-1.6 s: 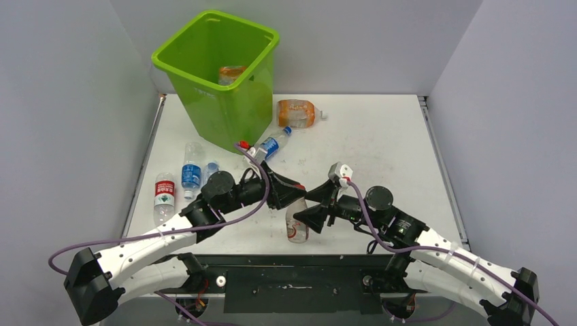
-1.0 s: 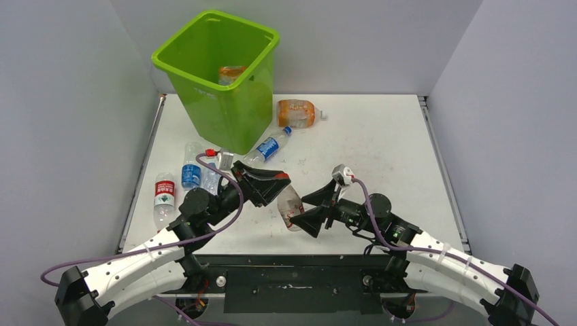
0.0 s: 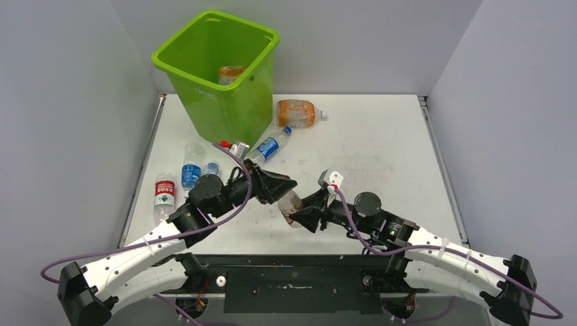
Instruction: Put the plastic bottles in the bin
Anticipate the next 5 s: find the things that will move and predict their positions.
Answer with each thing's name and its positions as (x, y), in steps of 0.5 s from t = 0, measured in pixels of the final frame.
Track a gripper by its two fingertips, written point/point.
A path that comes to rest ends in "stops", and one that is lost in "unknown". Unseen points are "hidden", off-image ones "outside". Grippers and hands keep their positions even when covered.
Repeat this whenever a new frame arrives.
small clear bottle with red cap: (289, 205) (242, 128) (194, 50) (232, 36) (233, 67) (235, 74) stops
blue-label bottle with blue cap: (268, 149) (268, 149) (268, 149) (268, 149) (268, 149) (268, 149) (268, 149) (268, 149) (268, 149) (273, 154) (283, 163)
robot's left gripper: (290, 178)/(296, 181) (270, 149)/(279, 153) (167, 26)/(181, 22) (212, 10)/(224, 6) (214, 4)/outside (163, 83)/(197, 79) (196, 173)/(225, 171) (199, 177)/(224, 172) (201, 178)/(225, 172) (201, 178)/(226, 173) (197, 178)/(221, 172)
robot's right gripper: (291, 212)/(296, 203) (298, 209)/(313, 187) (319, 202)/(337, 197) (311, 208)/(331, 203) (316, 209)/(336, 203) (318, 198)/(341, 191) (295, 185)/(317, 184) (272, 153)/(290, 163) (261, 148)/(275, 160) (259, 149)/(268, 157) (273, 163)/(278, 168)

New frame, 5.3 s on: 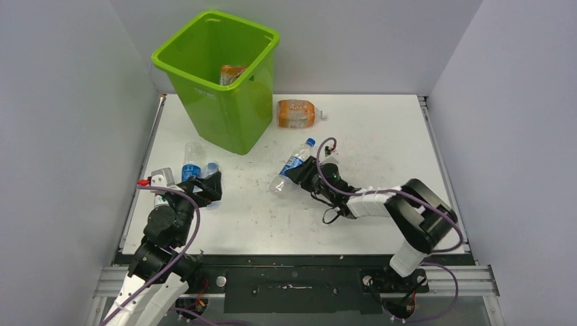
blue-label bottle with blue cap: (292, 167) (303, 178) (308, 190) (297, 206) (284, 215) (283, 211) (282, 206) (266, 133) (238, 61) (226, 55) (228, 80)
robot's left gripper: (194, 177)/(219, 171) (202, 175)/(226, 171) (248, 171)/(264, 171) (255, 167)/(269, 171) (267, 167)/(279, 172) (280, 176)/(285, 181) (281, 172)/(285, 175) (253, 105)/(260, 109) (184, 21)/(194, 18) (194, 13)/(225, 5) (203, 81)/(224, 89)
robot's right gripper: (287, 172)/(293, 176) (298, 184)/(307, 183) (305, 203)/(314, 199) (296, 223)/(304, 216) (285, 229)/(292, 220) (282, 226)/(291, 216) (274, 233)/(294, 211) (289, 219)/(306, 197) (304, 203)/(326, 191) (305, 202)/(330, 191) (308, 188)/(335, 181)

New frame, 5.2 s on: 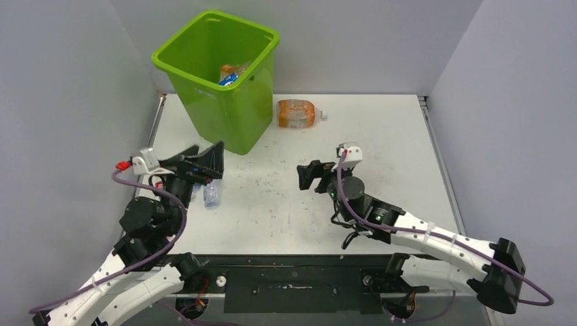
small bluish clear bottle with white cap: (212, 184) (212, 184) (212, 184) (212, 184) (219, 188) (247, 196) (290, 197) (301, 196) (300, 202) (299, 203) (289, 199)
robot's left gripper: (197, 144)/(221, 140) (168, 190)/(191, 178) (168, 194)/(190, 180) (168, 193)/(191, 180) (168, 193)/(191, 181) (175, 191)/(199, 181) (247, 182)/(269, 186) (277, 177)/(295, 184) (289, 177)/(305, 184) (297, 177)/(303, 180) (285, 174)/(292, 180)
robot's right gripper: (298, 167)/(324, 164) (235, 197)/(256, 187) (213, 197)/(233, 190) (204, 190)/(224, 184) (210, 191)/(216, 189) (252, 205)/(259, 202) (291, 210)/(298, 203) (302, 210)/(309, 203) (298, 216)/(305, 208) (298, 217)/(306, 209) (284, 222)/(302, 198)

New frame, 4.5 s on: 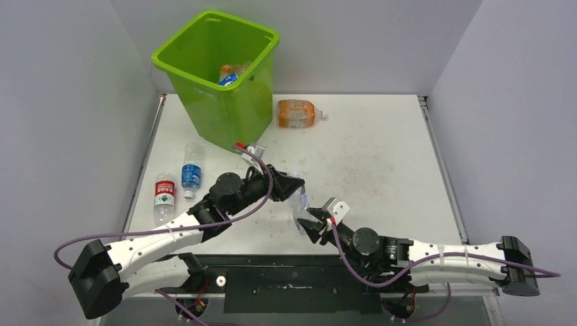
small bluish clear bottle with white cap: (299, 204) (289, 198) (276, 181) (259, 143) (223, 48) (214, 47) (215, 76) stops
robot's left gripper: (296, 177)/(303, 180) (284, 173)/(291, 180) (273, 159)/(278, 171) (267, 139)/(273, 153) (179, 7)/(196, 7) (207, 1)/outside (167, 6)/outside (137, 106)/(174, 99) (178, 186)/(206, 173) (149, 213)/(165, 188) (152, 222)/(166, 197)
robot's right gripper: (298, 217)/(306, 209) (284, 222)/(302, 198) (290, 222)/(305, 198) (282, 230)/(294, 202) (296, 206)/(319, 193) (301, 215)/(324, 206) (311, 213)/(334, 205) (316, 203)/(342, 197) (296, 212)/(320, 202) (287, 217)/(311, 205) (287, 216)/(309, 205)

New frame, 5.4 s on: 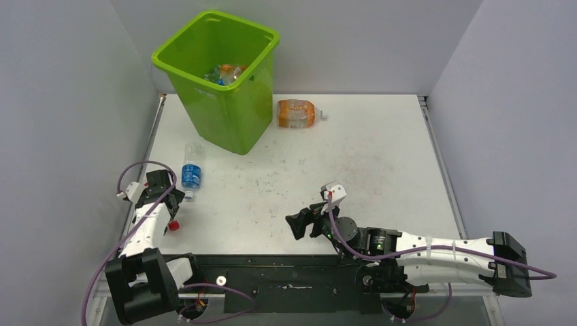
red-and-white-label water bottle: (157, 200) (159, 199) (157, 202) (155, 198) (160, 153) (183, 135) (215, 142) (235, 149) (249, 150) (272, 154) (294, 158)
robot's left gripper: (161, 227)/(174, 202) (172, 224)/(183, 203) (175, 217)/(179, 208) (174, 212)/(177, 203) (179, 177)/(185, 169) (196, 167)/(205, 163) (218, 176)/(227, 179) (232, 178)/(240, 184) (241, 175)/(248, 183) (244, 171)/(253, 181) (241, 157)/(252, 171)
robot's right gripper: (287, 216)/(310, 205) (288, 216)/(310, 205) (288, 216)/(311, 205) (288, 215)/(311, 205) (286, 210)/(309, 198) (289, 198)/(314, 186) (284, 196)/(306, 180) (262, 174)/(284, 155) (244, 138)/(263, 124) (246, 139)/(258, 132) (294, 146)/(302, 136)

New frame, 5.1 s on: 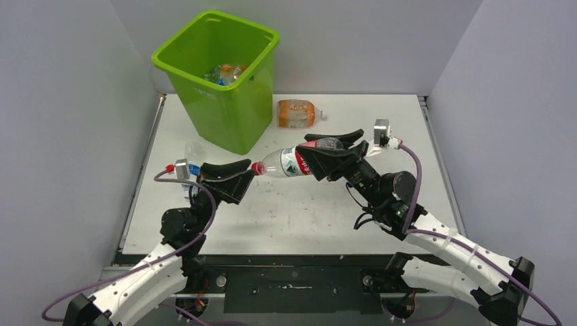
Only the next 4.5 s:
red-and-white-label water bottle: (298, 159) (302, 157) (307, 159) (306, 170) (289, 194) (294, 215) (281, 210) (275, 190) (243, 118) (221, 68)
robot's left gripper: (249, 159)/(254, 168) (259, 146)/(253, 158) (270, 138)/(265, 145) (258, 142)/(255, 148) (273, 167)/(274, 179) (290, 180)/(288, 190) (287, 175)/(286, 186) (272, 158)/(274, 168) (220, 83)/(231, 90) (179, 21)/(194, 20)
robot's right gripper: (299, 145)/(306, 134) (317, 142)/(319, 129) (320, 148)/(322, 135) (315, 155)/(326, 133) (329, 185)/(344, 152) (295, 218)/(301, 188) (291, 223)/(297, 196) (300, 208)/(311, 182) (339, 176)/(360, 161) (367, 165)/(391, 165)

